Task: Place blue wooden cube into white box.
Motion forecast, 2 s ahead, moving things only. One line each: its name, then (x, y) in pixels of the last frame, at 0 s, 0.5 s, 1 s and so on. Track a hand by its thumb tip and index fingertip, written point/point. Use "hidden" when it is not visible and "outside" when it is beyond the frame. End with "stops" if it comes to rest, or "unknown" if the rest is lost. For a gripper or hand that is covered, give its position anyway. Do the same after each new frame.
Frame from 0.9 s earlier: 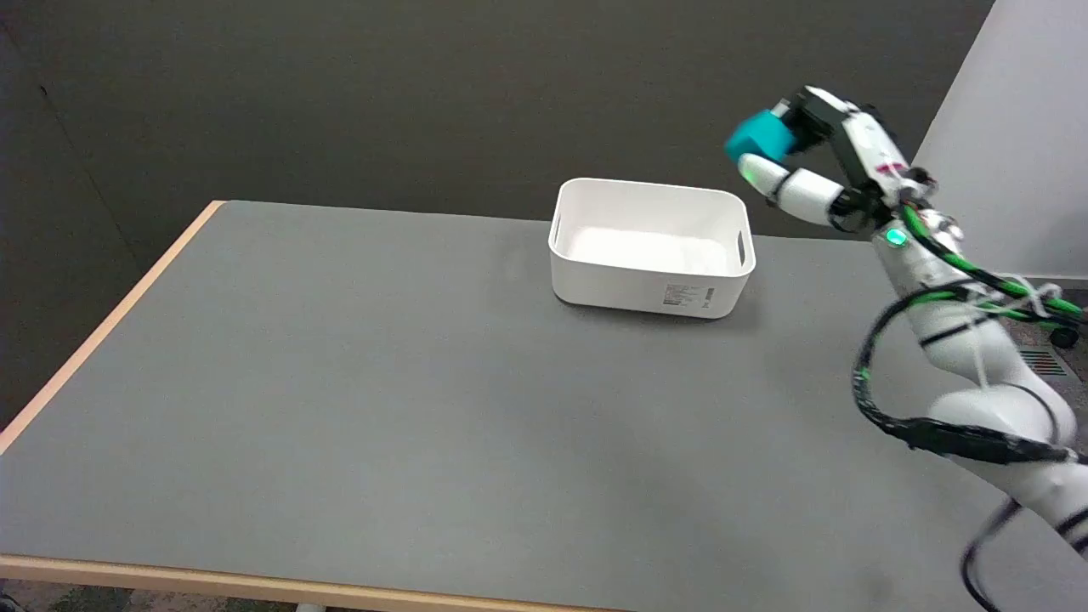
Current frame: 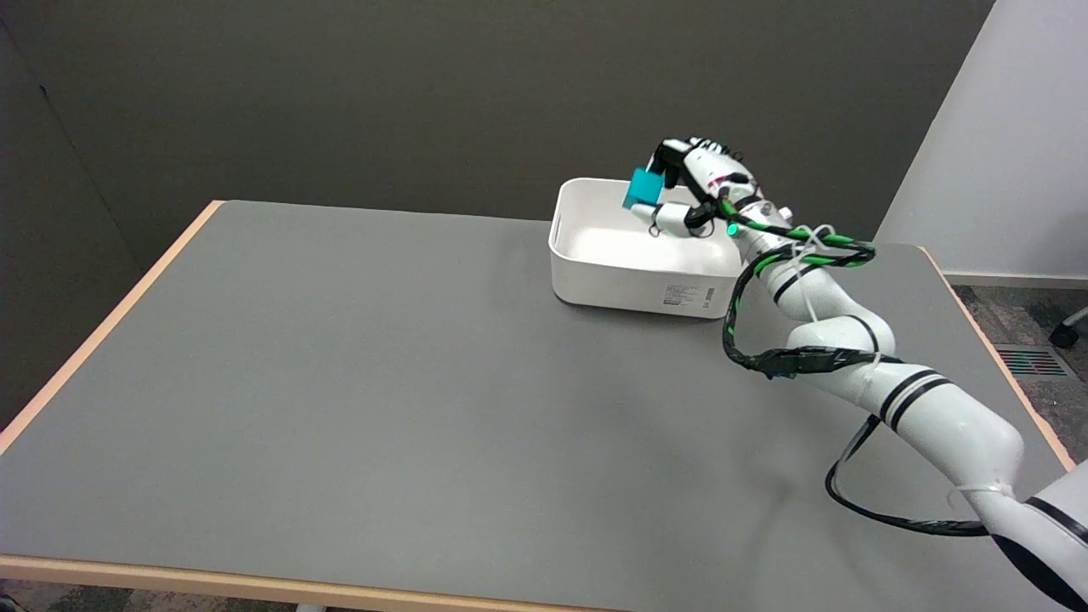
blue wooden cube: (644, 190) (622, 248) hidden hidden hidden
white five-fingered robot hand: (632, 207)/(651, 167) (631, 234)/(639, 189) (633, 231)/(635, 175) (683, 154)/(694, 88) (810, 187)/(838, 143)

